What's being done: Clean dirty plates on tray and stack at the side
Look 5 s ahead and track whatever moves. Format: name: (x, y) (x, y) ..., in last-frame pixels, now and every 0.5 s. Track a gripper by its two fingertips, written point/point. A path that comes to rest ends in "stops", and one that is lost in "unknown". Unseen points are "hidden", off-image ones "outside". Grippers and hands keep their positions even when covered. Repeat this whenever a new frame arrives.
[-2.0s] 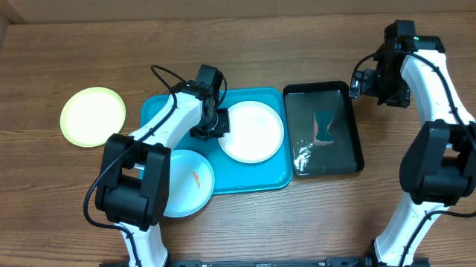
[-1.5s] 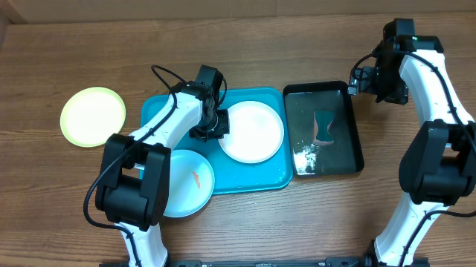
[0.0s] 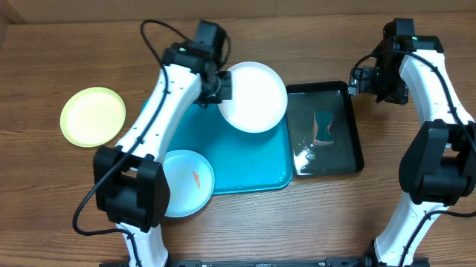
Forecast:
white plate: (252, 97) (279, 105) (288, 102) (297, 99) (306, 96) (312, 101) (318, 106) (300, 113) (252, 98) (176, 99) (105, 118)
robot's left gripper: (221, 98)/(221, 98) (249, 98)/(249, 98) (268, 95)/(269, 95) (286, 97)/(286, 98) (288, 94)/(288, 94) (289, 93)/(289, 93) (291, 102)/(292, 102) (266, 108)/(266, 108) (214, 105)/(214, 105) (143, 117)/(143, 117) (81, 143)/(81, 143)

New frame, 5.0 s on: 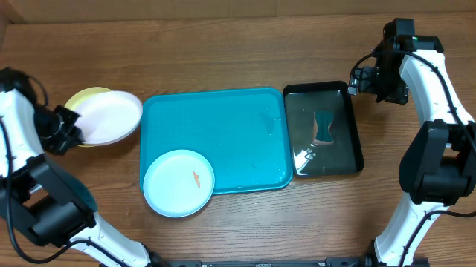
white plate: (105, 118) (87, 125) (90, 126) (92, 120) (92, 116) stops
light blue plate: (178, 183) (178, 183) (178, 183) (178, 183) (178, 183) (178, 183) (178, 183) (178, 183) (178, 183) (196, 166) (206, 157)
robot's left gripper: (81, 143)/(81, 143) (63, 149)/(63, 149) (59, 153)/(66, 140) (75, 145)/(92, 123) (116, 136)/(116, 136) (153, 146)/(153, 146) (145, 183)/(156, 177) (137, 206)/(156, 191) (142, 204)/(150, 197) (160, 190)/(162, 188) (184, 169)/(190, 164)

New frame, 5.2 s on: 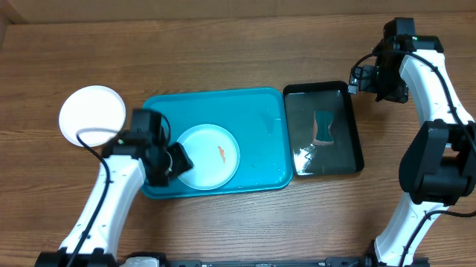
light blue plate: (206, 157) (206, 157) (208, 157) (218, 152) (222, 139) stops
robot's left gripper: (176, 174)/(190, 165) (167, 170)/(176, 166) (173, 181)/(176, 179) (189, 163)/(189, 163) (187, 163)/(199, 155) (176, 144)/(192, 138) (179, 142)/(195, 138) (186, 145)/(189, 144) (183, 144)/(191, 142) stops

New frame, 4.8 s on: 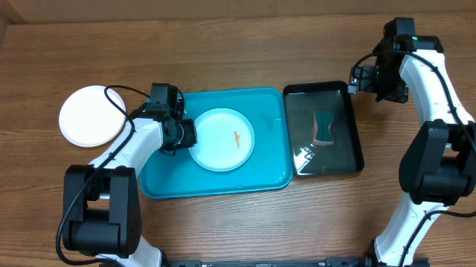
robot's right gripper: (351, 96)/(386, 100) (351, 96)/(386, 100) (351, 96)/(386, 100) (338, 84)/(369, 93) (334, 111)/(354, 120) (316, 133)/(339, 133) (316, 131)/(333, 130) (319, 134)/(330, 133) (326, 130)/(326, 130) stops

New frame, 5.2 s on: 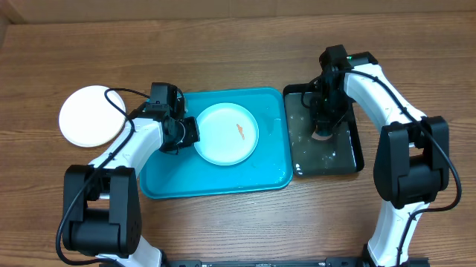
green sponge: (323, 127) (326, 128) (327, 116) (296, 119) (261, 128) (239, 133) (242, 134) (246, 138) (248, 134) (250, 127) (252, 129)
robot's right gripper: (323, 130)/(323, 130) (326, 130)/(326, 130) (330, 114)/(331, 114) (294, 119)/(295, 119) (240, 135)/(240, 135) (241, 133)/(242, 133) (246, 134)/(246, 134) (247, 139)/(250, 137) (249, 137)/(250, 137) (252, 129)/(253, 129) (243, 136)/(244, 136)

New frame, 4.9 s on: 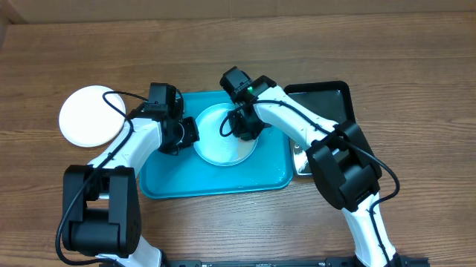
light blue plate: (226, 134) (226, 134) (227, 134) (227, 133) (227, 133) (227, 133) (227, 134) (224, 137) (224, 118) (239, 80) (300, 83)
green sponge: (248, 130) (272, 126) (296, 122) (320, 118) (324, 125) (323, 126) (323, 127) (323, 127) (323, 127) (323, 127) hidden
robot's left gripper: (193, 141)/(193, 141) (192, 141)/(192, 140) (193, 140)/(194, 140) (193, 140)/(194, 140) (193, 140)/(194, 140) (191, 141)/(197, 139) (191, 142)/(195, 141) (191, 147)/(191, 147) (188, 145)/(189, 145) (208, 84)/(208, 84) (277, 85)/(277, 86)
robot's right gripper: (248, 134)/(248, 134) (227, 147)/(228, 147) (252, 122)/(252, 122) (321, 120)/(322, 120) (316, 128)/(334, 126) (331, 95)/(361, 96) (386, 92)/(421, 103) (392, 91)/(427, 103) stops

